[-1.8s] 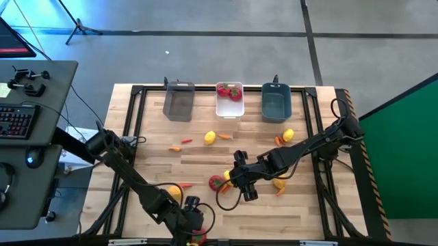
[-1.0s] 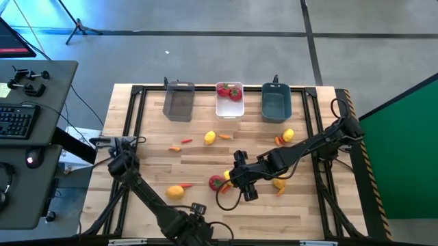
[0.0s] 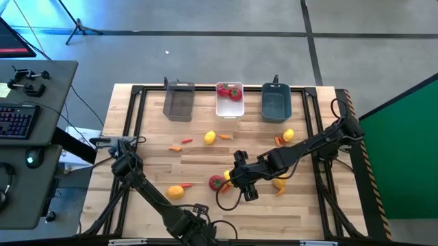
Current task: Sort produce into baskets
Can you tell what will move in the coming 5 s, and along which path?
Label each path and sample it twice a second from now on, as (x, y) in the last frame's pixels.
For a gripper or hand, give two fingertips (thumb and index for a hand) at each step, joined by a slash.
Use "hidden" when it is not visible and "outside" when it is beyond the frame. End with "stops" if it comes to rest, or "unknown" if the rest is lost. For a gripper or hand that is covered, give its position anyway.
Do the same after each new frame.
red tomato: hidden hidden hidden hidden hidden hidden (208, 142) (216, 111) (226, 98) (225, 101) (225, 103)
robot's left gripper: (201, 231)/(200, 235) (199, 231)/(198, 231) (195, 216)/(195, 216) (190, 203)/(190, 203) (194, 196)/(194, 196) (201, 176)/(201, 176) (209, 132)/(209, 132) (222, 98)/(222, 98) (225, 94)/(225, 94) (225, 99)/(225, 99) (226, 99)/(226, 101)
robot's right gripper: (235, 185)/(232, 173) (236, 185)/(233, 173) (238, 181)/(236, 173) (230, 175)/(230, 174) (232, 166)/(232, 166) (244, 155)/(244, 155) (245, 151)/(245, 151) (244, 142)/(244, 142) (245, 131)/(245, 131) (247, 125)/(247, 125) (246, 125)/(246, 125)

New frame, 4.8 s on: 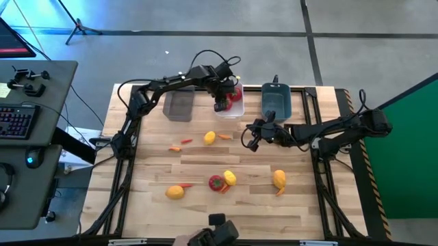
hand on the left: (193, 242)/(202, 232) (198, 243)/(207, 234) (203, 244)/(212, 236) outside outside outside outside outside outside outside outside
robot's left gripper: (225, 100)/(225, 101) (229, 93)/(230, 97) (240, 89)/(240, 92) (247, 95)/(247, 95) (250, 101)/(250, 101) (239, 106)/(239, 106) (218, 121)/(218, 121) (214, 127)/(214, 127) (213, 128)/(213, 128) (212, 130)/(212, 130) (211, 131)/(211, 131)
robot's right gripper: (246, 125)/(246, 125) (246, 126)/(246, 126) (247, 124)/(247, 124) (247, 118)/(247, 118) (245, 118)/(245, 118) (245, 117)/(245, 117) (241, 128)/(243, 124) (232, 155)/(235, 142) (219, 176)/(222, 163) (215, 186)/(218, 172) (215, 191)/(217, 174)

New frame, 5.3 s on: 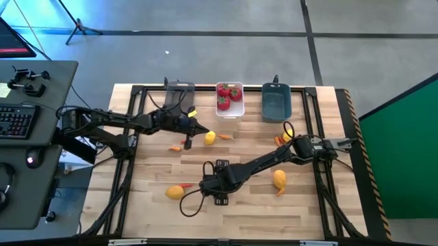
red tomato: hidden hidden hidden hidden (220, 103) (229, 103) (232, 104) (235, 109) stops
hand on the right: outside outside outside outside (244, 241)/(254, 232) (250, 244)/(259, 234) (248, 245)/(255, 235) (244, 244)/(245, 235) (241, 244)/(241, 237) (245, 238)/(242, 229) outside
robot's left gripper: (209, 131)/(209, 131) (202, 126)/(202, 126) (198, 121)/(198, 121) (195, 113)/(195, 113) (194, 110)/(194, 110) stops
robot's right gripper: (217, 190)/(218, 175) (217, 173)/(218, 162) (230, 115)/(234, 105) (233, 107)/(236, 99) (231, 110)/(234, 99) (238, 114)/(240, 102) (236, 111)/(238, 98) (223, 97)/(224, 96) (222, 104)/(222, 104) (222, 88)/(222, 88) (222, 92)/(222, 92)

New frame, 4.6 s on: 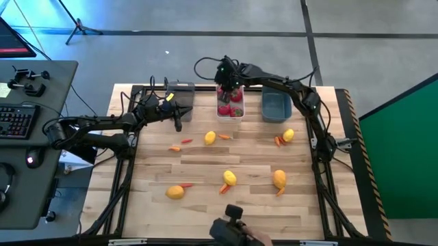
robot's left gripper: (193, 108)/(193, 108) (193, 108)/(193, 108) (193, 108)/(193, 108) (193, 109)/(193, 109) (193, 111)/(193, 111) (195, 114)/(195, 114) (196, 119)/(196, 119) (197, 120)/(197, 120) (197, 123)/(197, 123) stops
robot's right gripper: (222, 89)/(222, 89) (222, 91)/(222, 91) (220, 90)/(220, 90) (221, 99)/(221, 99) (248, 122)/(248, 122) (275, 132)/(281, 131) (279, 134)/(290, 134) (281, 135)/(292, 134) (283, 141)/(287, 139) (281, 139)/(282, 139) (280, 136)/(285, 127)

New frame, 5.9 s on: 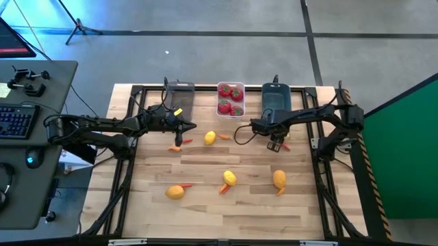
robot's right gripper: (279, 137)/(281, 133) (260, 116)/(262, 112) (267, 93)/(271, 91) (264, 96)/(270, 94) (265, 95)/(272, 91) (243, 126)/(244, 124) (217, 142)/(223, 132) (207, 139)/(213, 127) (209, 142)/(213, 133) (213, 134)/(217, 125) (252, 110)/(258, 101)

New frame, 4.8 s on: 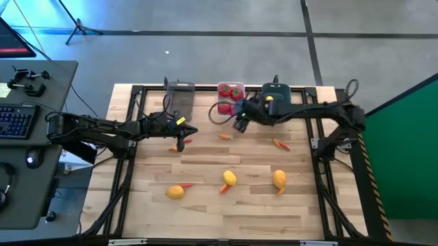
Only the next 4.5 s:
robot's right gripper: (238, 114)/(244, 105) (267, 106)/(272, 98) (270, 102)/(278, 94) (273, 103)/(281, 94) (259, 112)/(261, 108) (241, 155)/(242, 153) (228, 180)/(232, 168) (228, 183)/(232, 170) (232, 172)/(234, 165) (263, 116)/(268, 111)

